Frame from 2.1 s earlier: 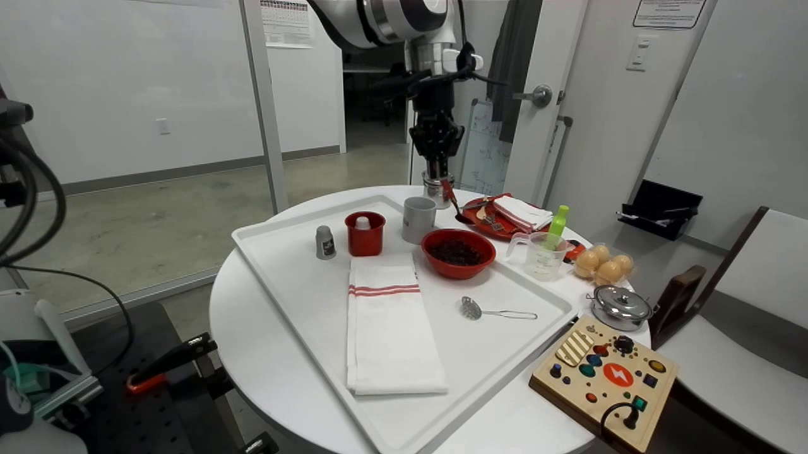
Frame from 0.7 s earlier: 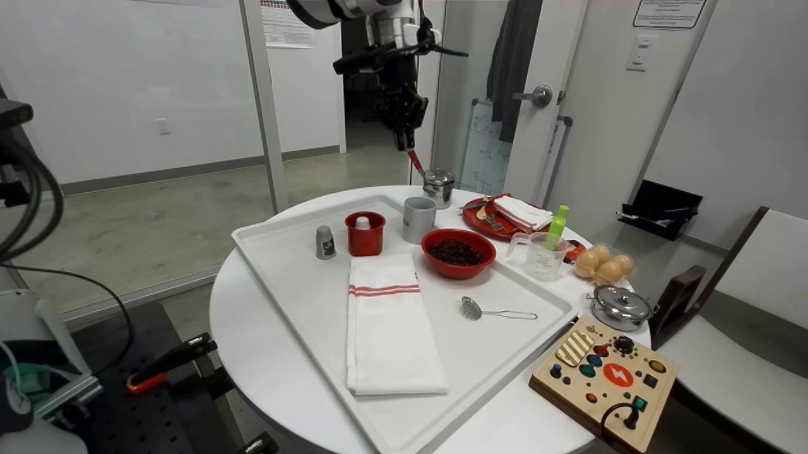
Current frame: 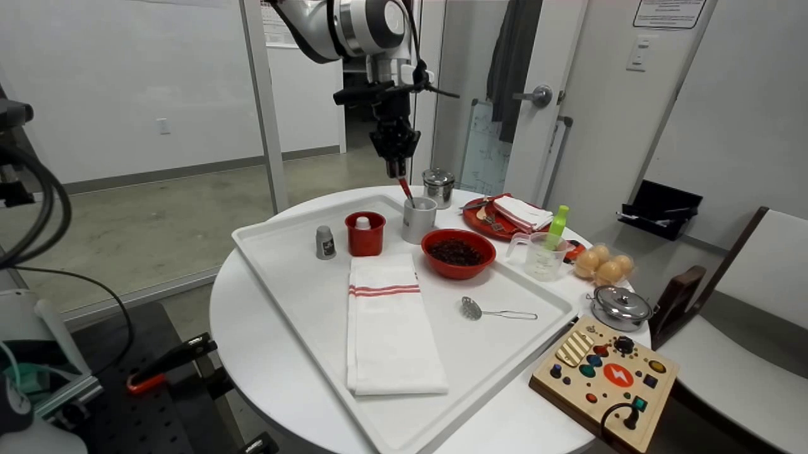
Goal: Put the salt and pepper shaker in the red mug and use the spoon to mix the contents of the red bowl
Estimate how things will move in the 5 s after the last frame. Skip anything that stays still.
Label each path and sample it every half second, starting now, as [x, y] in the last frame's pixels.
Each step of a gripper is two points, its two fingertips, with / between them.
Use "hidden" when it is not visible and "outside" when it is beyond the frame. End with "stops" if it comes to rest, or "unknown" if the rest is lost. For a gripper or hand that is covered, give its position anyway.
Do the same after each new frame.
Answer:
gripper: [402, 179]/[395, 178] [402, 191]/[396, 190] [414, 195]/[396, 192] [419, 184]/[392, 181] [419, 157]/[392, 155] [404, 168]/[380, 162] [376, 171]/[353, 163] [354, 198]/[331, 189] [348, 210]/[325, 200] [336, 221]/[313, 210] [335, 232]/[313, 221]

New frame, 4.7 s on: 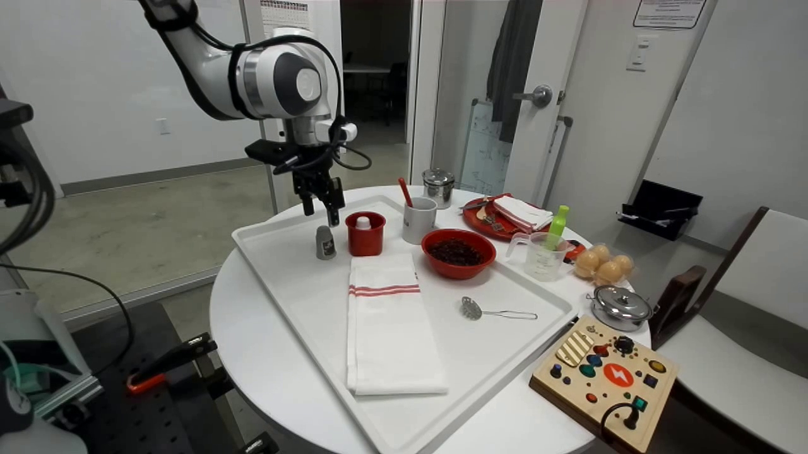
gray pepper shaker: [326, 242] [326, 242] [326, 242] [326, 242] [327, 243] [327, 241] [329, 226] [338, 207] [357, 207] [371, 212] [373, 213]
gripper: [334, 225]/[311, 215] [338, 234]/[315, 223] [342, 238]/[319, 227] [340, 237]/[316, 227] [337, 242]/[317, 233] [333, 242]/[322, 237] [334, 221]/[323, 217] [342, 202]/[330, 199] [365, 204]/[352, 201] [378, 211]/[366, 208] [383, 208]/[371, 205]

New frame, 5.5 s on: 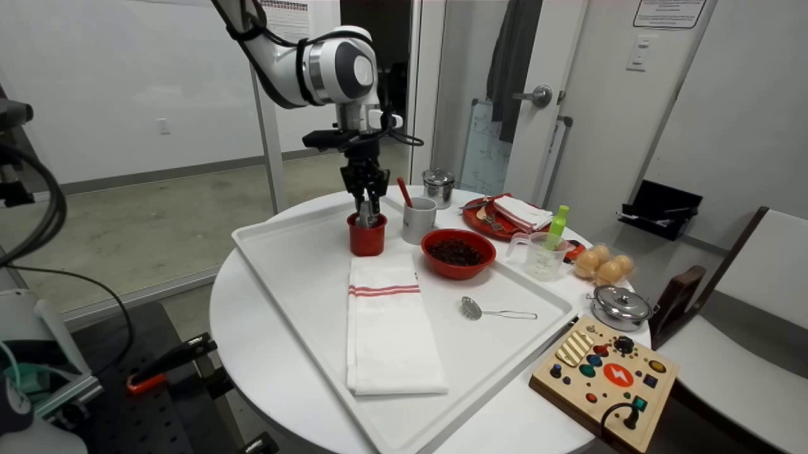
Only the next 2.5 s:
gripper: [375, 215]/[363, 213] [377, 213]/[354, 208] [389, 186]/[363, 181] [403, 156]/[378, 151] [412, 164]/[389, 156] [406, 164]/[385, 155]

